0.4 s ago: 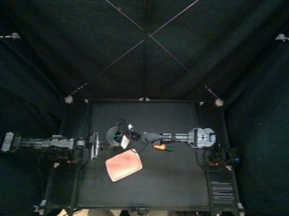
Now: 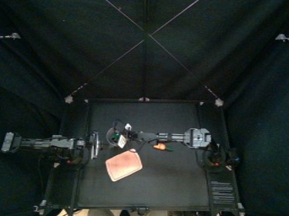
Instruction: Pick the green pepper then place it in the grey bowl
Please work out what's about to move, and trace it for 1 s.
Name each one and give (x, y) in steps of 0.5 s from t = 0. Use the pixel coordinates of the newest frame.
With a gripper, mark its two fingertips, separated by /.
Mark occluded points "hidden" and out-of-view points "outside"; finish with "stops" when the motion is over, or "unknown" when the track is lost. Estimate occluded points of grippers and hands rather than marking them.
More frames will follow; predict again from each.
right gripper: (112, 139)/(116, 133) (120, 141)/(125, 133) (139, 154)/(140, 144)

